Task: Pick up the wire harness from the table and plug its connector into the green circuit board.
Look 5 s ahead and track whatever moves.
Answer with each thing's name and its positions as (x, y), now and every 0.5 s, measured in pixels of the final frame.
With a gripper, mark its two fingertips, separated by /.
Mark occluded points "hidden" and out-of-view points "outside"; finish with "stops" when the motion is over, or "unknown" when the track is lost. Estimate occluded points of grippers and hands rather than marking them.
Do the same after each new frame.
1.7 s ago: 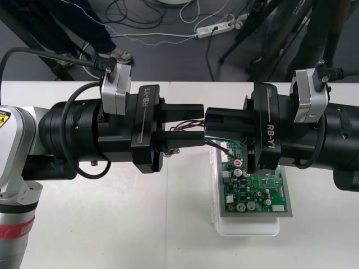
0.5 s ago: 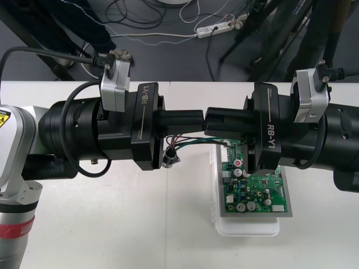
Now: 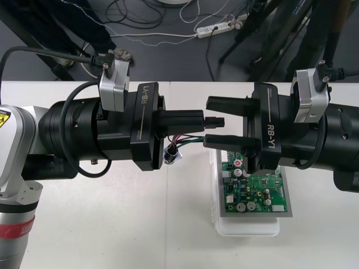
wire harness with black connector: (192, 140) (189, 140) (187, 140) (180, 142) (159, 149) (145, 158) (141, 168) (139, 173) (143, 175) (149, 182) (158, 188)
robot's left gripper: (201, 126)/(201, 125) (201, 126)/(201, 125) (200, 126)/(200, 125) (181, 122)/(181, 121) (155, 131)/(155, 130) (143, 146)/(143, 145) (138, 158)/(138, 158) (133, 166)/(133, 165) (140, 172)/(140, 171) (148, 178)/(148, 178) (157, 185)/(158, 184)
robot's right gripper: (204, 134)/(206, 104) (203, 151)/(207, 90) (204, 152)/(208, 92) (234, 174)/(230, 120) (267, 188)/(257, 140) (297, 205)/(284, 162) (312, 198)/(304, 159) (316, 200)/(312, 161) (315, 193)/(308, 155) (308, 195)/(302, 159) (299, 193)/(294, 156)

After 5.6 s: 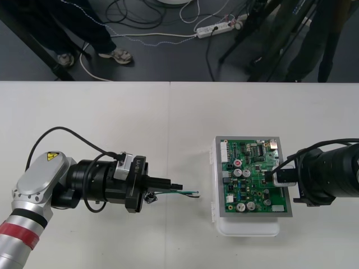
wire harness with black connector: (167, 192) (178, 185) (183, 184) (189, 184) (193, 184) (194, 184) (195, 185) stops
robot's left gripper: (167, 189)/(167, 188) (179, 181)/(179, 181) (186, 180)/(186, 180) (194, 181)/(194, 180) (200, 181)/(200, 180) (202, 179)/(202, 179) (206, 184)/(206, 183) (207, 184)/(207, 183) (208, 184)/(208, 183) (210, 184)/(210, 183) (211, 184)/(211, 184)
robot's right gripper: (294, 194)/(289, 159) (291, 194)/(286, 158) (287, 195)/(282, 160) (287, 195)/(283, 159) (288, 195)/(285, 160) (285, 195)/(284, 161) (285, 196)/(283, 161) (284, 196)/(282, 161) stops

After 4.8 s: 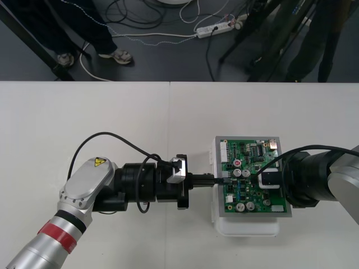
robot's left gripper: (211, 184)/(211, 184) (213, 184)/(213, 183) (213, 184)/(213, 183) (216, 198)/(213, 168) (212, 199)/(209, 162) (191, 191)/(189, 155) (160, 178)/(159, 142) (143, 159)/(143, 122) (127, 154)/(133, 111) (126, 155)/(136, 109) (127, 156)/(138, 107)
robot's right gripper: (284, 195)/(280, 160) (284, 195)/(280, 160) (284, 195)/(280, 160) (284, 195)/(280, 160) (285, 196)/(280, 161) (306, 186)/(300, 149) (305, 182)/(299, 143) (284, 172)/(276, 129) (278, 162)/(269, 118) (281, 151)/(272, 107) (280, 173)/(264, 126)

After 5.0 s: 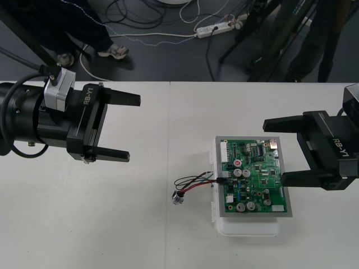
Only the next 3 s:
robot's right gripper: (280, 173)/(264, 126) (275, 175)/(262, 123) (273, 176)/(262, 124) stops

